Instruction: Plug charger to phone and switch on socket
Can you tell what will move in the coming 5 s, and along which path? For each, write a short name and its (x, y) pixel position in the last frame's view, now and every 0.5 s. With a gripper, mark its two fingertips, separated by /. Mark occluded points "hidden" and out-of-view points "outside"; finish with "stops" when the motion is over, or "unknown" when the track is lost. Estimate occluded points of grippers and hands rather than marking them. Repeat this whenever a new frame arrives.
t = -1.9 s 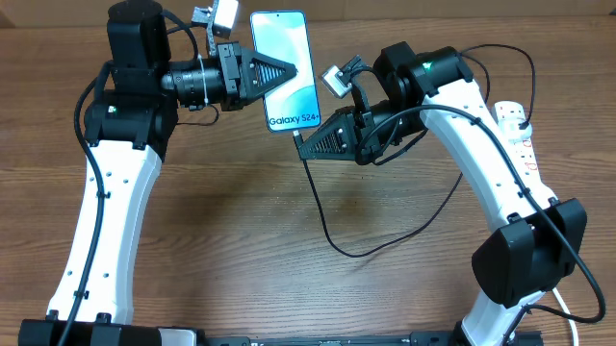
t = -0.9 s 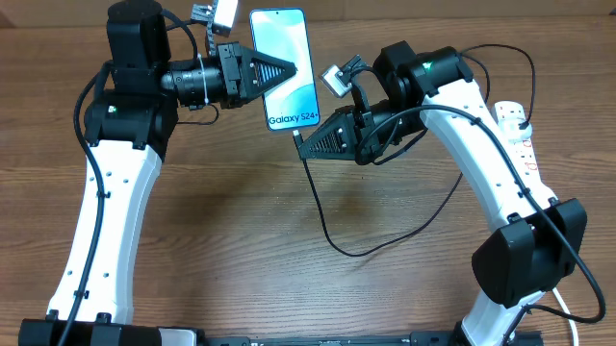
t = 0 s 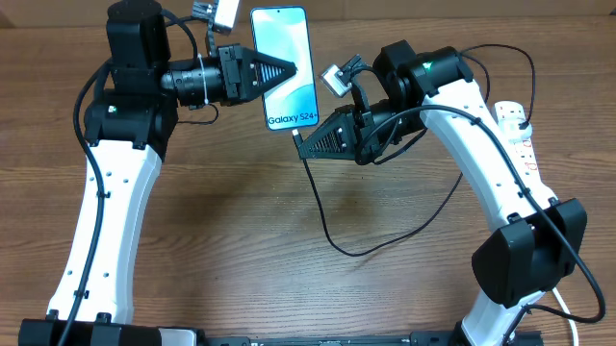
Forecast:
Galaxy S24+ phone: (285, 68) (284, 67) (284, 69) (284, 70) (284, 71) (280, 68) (271, 61) (263, 53) (253, 52) (254, 50) (262, 95)
black charger cable plug: (297, 139) (297, 139) (297, 138) (297, 138) (297, 138) (295, 133) (291, 126) (288, 118) (284, 114) (285, 112) (287, 158)
robot's left gripper: (293, 69)/(293, 69) (292, 67)/(292, 67) (293, 70)/(293, 69) (292, 70)/(293, 70) (293, 72)/(293, 71) (288, 68)/(288, 68) (279, 59)/(279, 59) (274, 53)/(274, 53) (266, 54)/(266, 54) (270, 54)/(270, 53) (259, 84)/(260, 84)
robot's right gripper: (303, 152)/(303, 152) (303, 152)/(303, 152) (302, 151)/(302, 151) (303, 151)/(303, 151) (302, 150)/(302, 150) (298, 142)/(298, 142) (293, 129)/(293, 129) (291, 121)/(291, 121) (287, 114)/(287, 114) (288, 112)/(288, 112) (283, 129)/(283, 129)

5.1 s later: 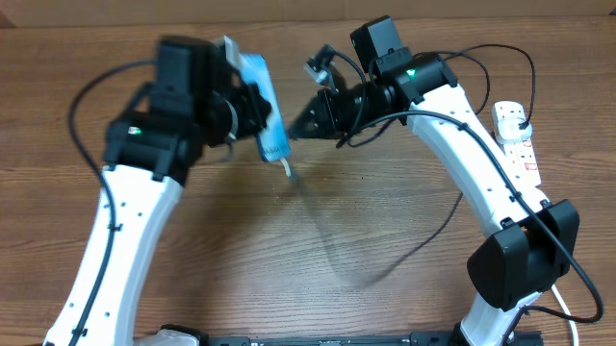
Galaxy S24+ phone: (264, 107) (270, 132) (215, 132) (161, 132) (183, 132) (205, 133) (210, 134) (210, 134) (210, 134) (210, 133) (211, 126)
black charger cable plug: (288, 169) (236, 248) (236, 248) (236, 248) (271, 220) (307, 192) (312, 180) stops
robot's left gripper: (270, 110)/(270, 110) (272, 134)/(272, 134) (173, 122)/(174, 121) (166, 130)/(166, 130) (188, 136)/(189, 136) (216, 132)/(217, 132) (217, 133)/(217, 133) (217, 133)/(217, 133) (217, 133)/(217, 133) (217, 133)/(217, 133) (219, 125)/(219, 125)
robot's right gripper: (296, 135)/(296, 135) (363, 178)/(364, 178) (285, 236)/(300, 218) (281, 291)/(285, 274) (324, 234)/(333, 224) (310, 206)/(327, 192) (305, 183)/(318, 174) (313, 185)/(319, 181) (310, 187)/(320, 181) (313, 178)/(316, 176) (312, 185)/(312, 185)

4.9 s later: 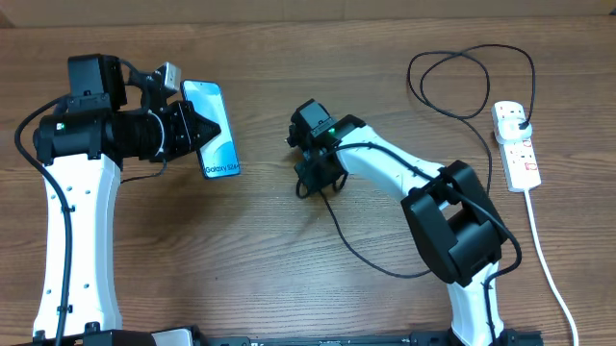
Galaxy S24+ phone: (211, 130) (215, 112) (228, 99) (252, 102) (272, 104) (293, 117) (301, 102) (304, 101) (304, 94) stops
black charger cable plug: (315, 181) (302, 171) (288, 171) (297, 182) (322, 177) (330, 166) (328, 164) (327, 159) (324, 153) stops
robot's left gripper: (218, 128)/(218, 127) (225, 107)/(225, 107) (241, 97)/(241, 97) (266, 91)/(266, 91) (279, 104)/(279, 104) (307, 121)/(307, 121) (307, 101)/(307, 101) (310, 102)/(310, 102) (309, 93)/(309, 93) stops
robot's right gripper: (313, 182)/(313, 182) (303, 189)/(303, 189) (292, 179)/(292, 179) (293, 176)/(293, 176) (331, 188)/(331, 188) (334, 177)/(334, 177) (334, 177)/(334, 177) (332, 172)/(332, 172) (330, 166)/(330, 166) stops

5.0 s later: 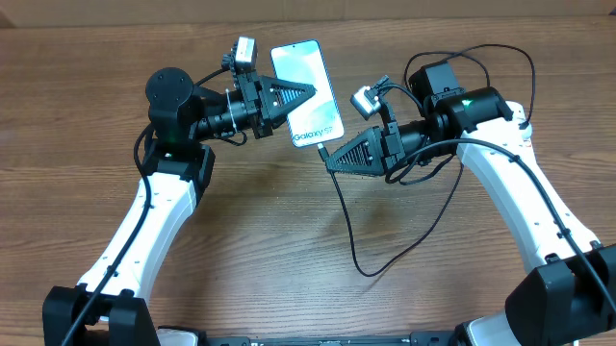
Galaxy S24+ phone: (307, 93) (307, 94) (306, 95) (301, 92) (298, 88) (294, 83) (293, 96) (273, 116) (270, 121) (270, 118) (274, 104)
black charger cable plug: (323, 153) (323, 154) (322, 154) (318, 151) (317, 148) (309, 142) (317, 149) (367, 177) (388, 197) (391, 208) (367, 204)
robot's left gripper: (313, 92)/(313, 92) (313, 93)/(313, 93) (314, 94)/(314, 94) (307, 91)/(307, 91) (306, 88)/(306, 88) (301, 83)/(301, 83) (297, 96)/(297, 96) (277, 120)/(277, 119) (274, 121)/(274, 121) (274, 121)/(274, 121) (276, 115)/(276, 115)
robot's right gripper: (329, 166)/(329, 166) (329, 166)/(329, 166) (328, 167)/(328, 167) (325, 157)/(325, 157) (321, 155)/(321, 155) (311, 149)/(311, 149) (320, 154)/(320, 154) (377, 182)/(377, 182) (402, 212)/(402, 212) (401, 213)/(404, 213) (399, 216)/(399, 216)

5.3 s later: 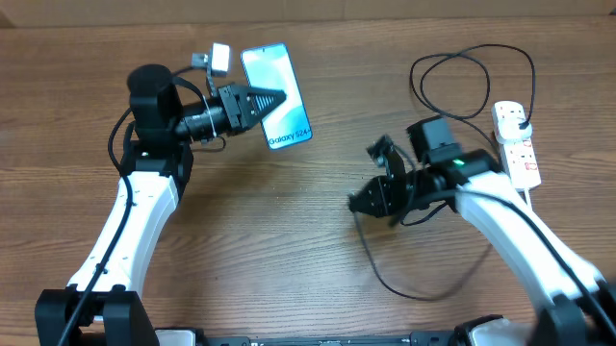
Galaxy S24+ phone: (276, 96) (287, 96) (298, 97) (309, 97) (312, 97) (315, 97) (315, 98) (316, 100) (315, 99) (318, 104) (326, 125)
black charger cable plug: (352, 202) (343, 190) (334, 177) (325, 165) (325, 164) (325, 163) (325, 164) (324, 165) (323, 164) (324, 170) (323, 190)
robot's left gripper: (284, 94)/(284, 94) (311, 99)/(311, 99) (313, 97)/(313, 97) (316, 98)/(316, 98) (320, 99)/(321, 99) (322, 98)/(322, 98) (322, 98)/(322, 98) (323, 102)/(323, 102) (323, 102)/(323, 102) (322, 99)/(322, 99) (335, 133)/(335, 133)
robot's right gripper: (349, 204)/(349, 204) (329, 179)/(329, 179) (327, 176)/(327, 176) (326, 175)/(326, 175) (326, 173)/(326, 173) (326, 173)/(326, 173) (326, 172)/(326, 172) (325, 172)/(325, 172) (323, 169)/(323, 169) (322, 163)/(322, 163) (322, 163)/(328, 159)

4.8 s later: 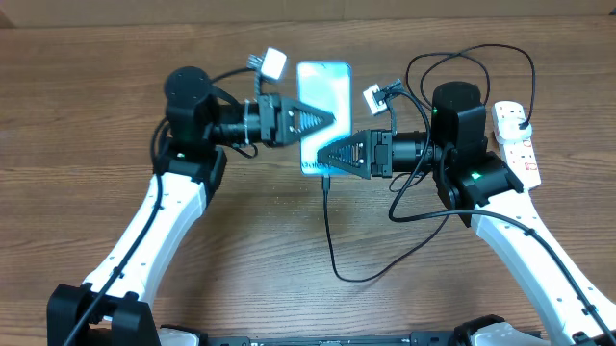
Galaxy S24+ phone: (324, 118) (329, 134) (330, 125) (334, 128) (362, 140) (362, 148) (341, 159) (329, 165) stops
black charger cable plug: (325, 184) (321, 198) (325, 189) (329, 188) (352, 191) (351, 192) (334, 201) (323, 206) (321, 208) (326, 209) (326, 209)
robot's left gripper: (332, 122)/(333, 122) (335, 137)/(335, 137) (335, 127)/(335, 127) (331, 129)/(335, 126) (279, 149)/(312, 132) (237, 165)/(276, 145) (230, 171)/(270, 151) stops
robot's right gripper: (321, 157)/(326, 153) (323, 166)/(327, 161) (324, 171)/(325, 169) (325, 164)/(325, 164) (357, 177)/(357, 177) (354, 178)/(354, 178) (335, 189)/(335, 189) (317, 194)/(321, 195) (311, 191)/(327, 196) (328, 191)/(353, 198) (398, 149)/(442, 159)

